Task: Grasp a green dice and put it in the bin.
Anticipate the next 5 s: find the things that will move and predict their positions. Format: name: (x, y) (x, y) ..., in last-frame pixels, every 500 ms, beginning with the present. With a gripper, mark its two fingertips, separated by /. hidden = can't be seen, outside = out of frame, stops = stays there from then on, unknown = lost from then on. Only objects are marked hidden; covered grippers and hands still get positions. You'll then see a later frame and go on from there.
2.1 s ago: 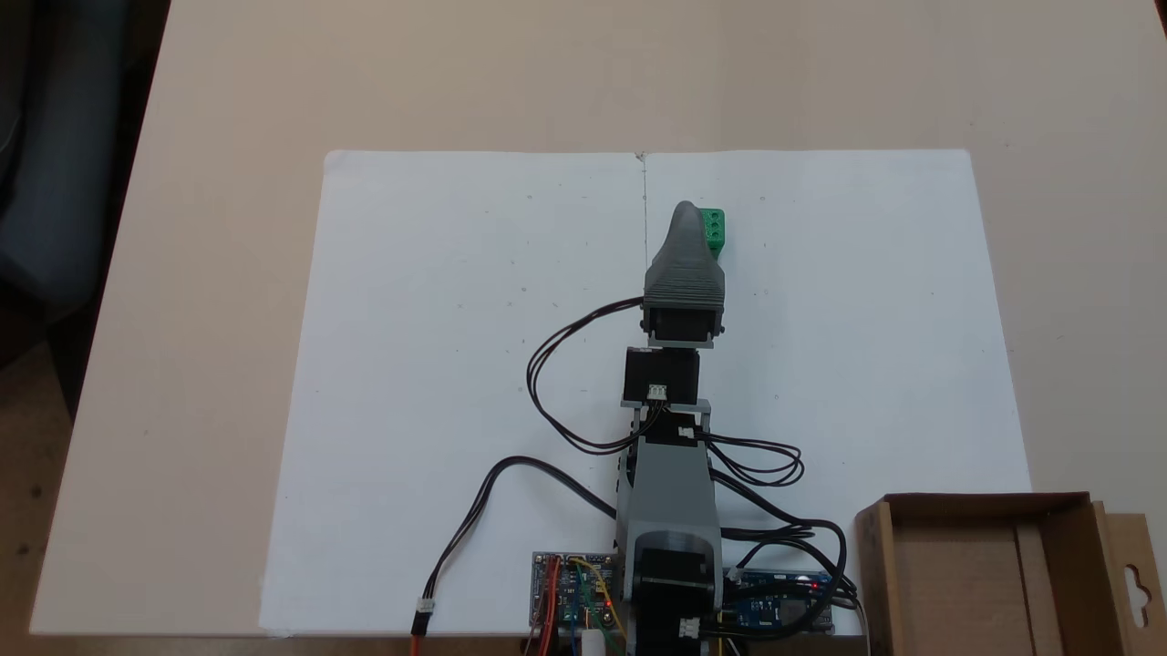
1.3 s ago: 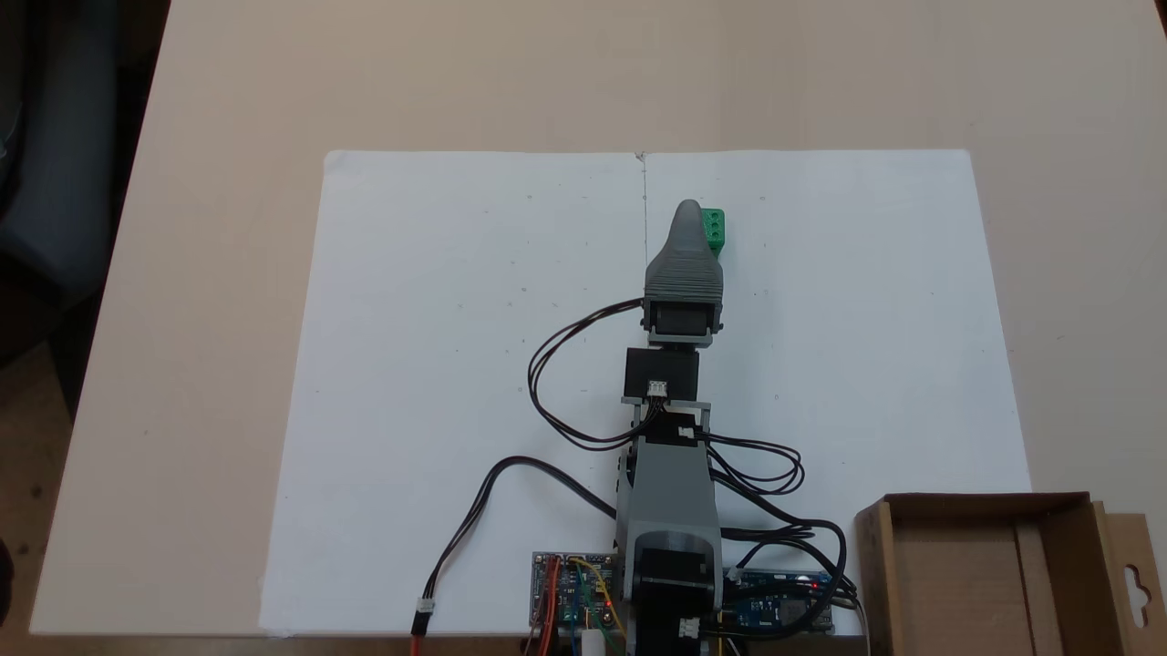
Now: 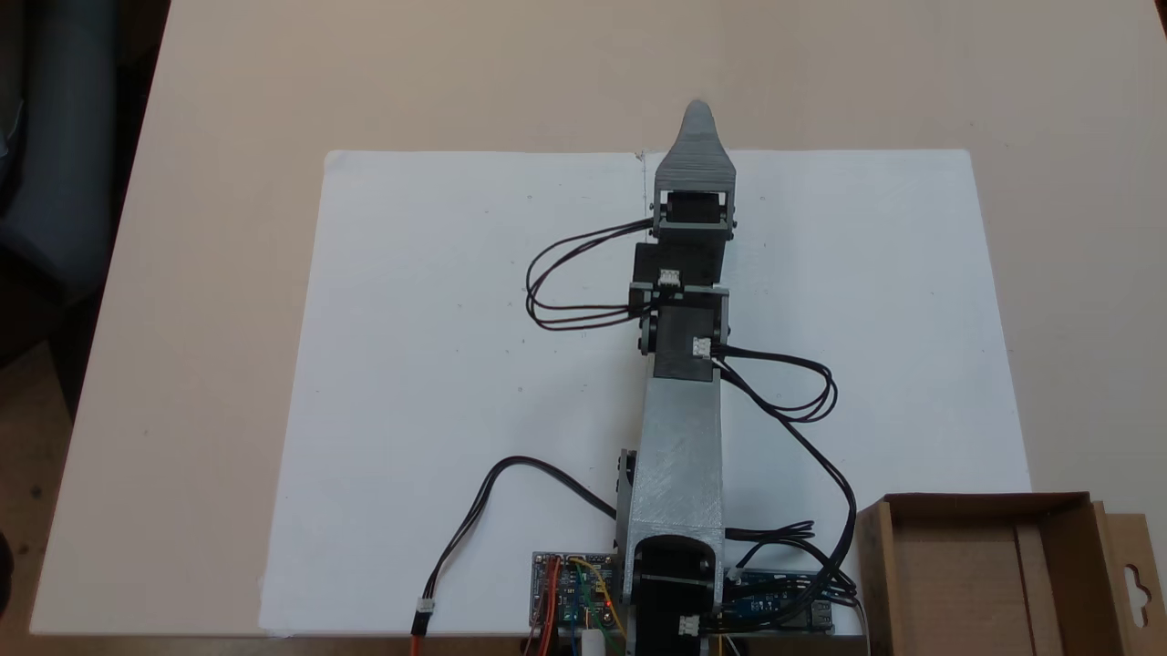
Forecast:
robot gripper: (700, 100)/(698, 118) (677, 135)/(677, 155) (689, 193)/(687, 213) (701, 215)/(699, 234) (707, 220)/(705, 238) (707, 220)/(704, 242) (707, 216)/(702, 249) (715, 211)/(708, 254) (723, 210)/(715, 255) (712, 206)/(704, 254) (706, 203)/(698, 253)

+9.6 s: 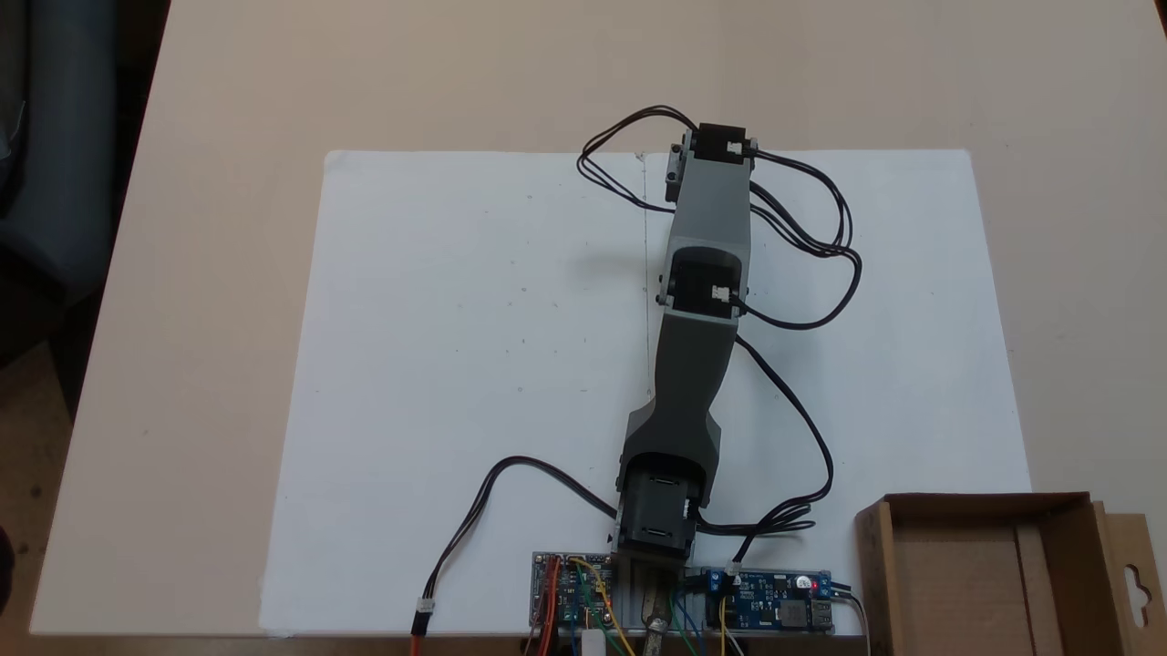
robot gripper: (706, 213)/(700, 253) (709, 213)/(702, 253) (712, 213)/(705, 253) (734, 202)/(724, 242) (836, 221)/(815, 256) (975, 357)/(938, 370) (1012, 500)/(968, 495) (1025, 534)/(961, 524) (1039, 504)/(968, 497) (942, 335)/(892, 345) (818, 135)/(795, 164)

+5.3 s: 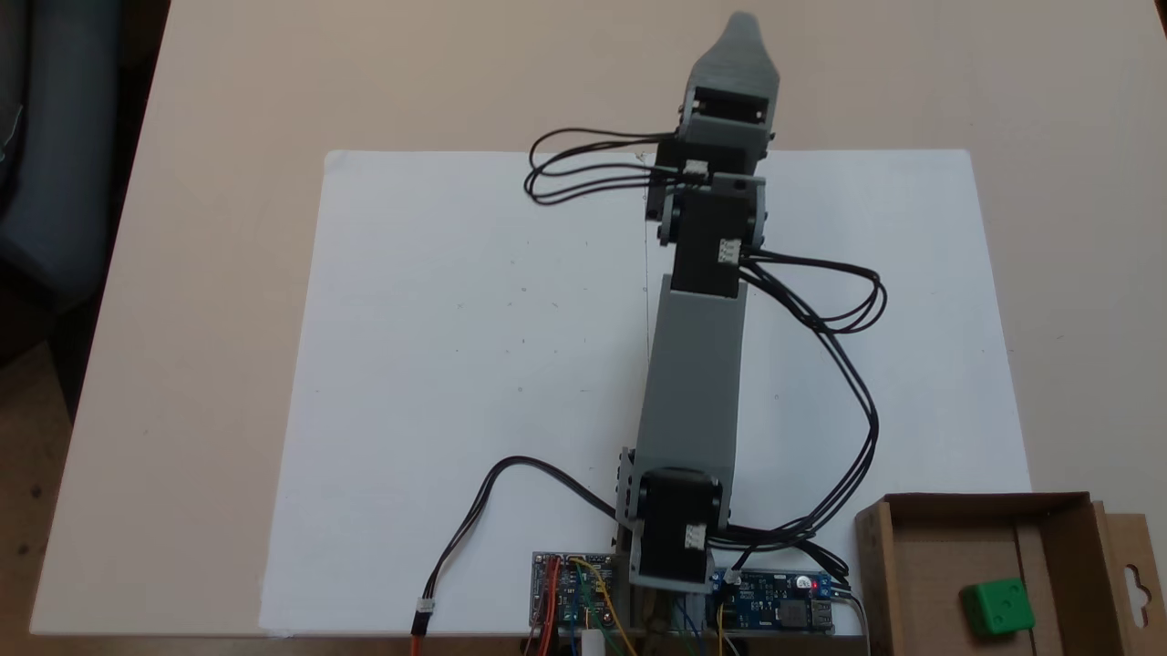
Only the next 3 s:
robot gripper: (744, 15)/(737, 55) (684, 115)/(682, 137) (678, 215)/(678, 228) (681, 214)/(681, 225) (688, 210)/(686, 220) (696, 206)/(692, 214) (702, 202)/(697, 210)

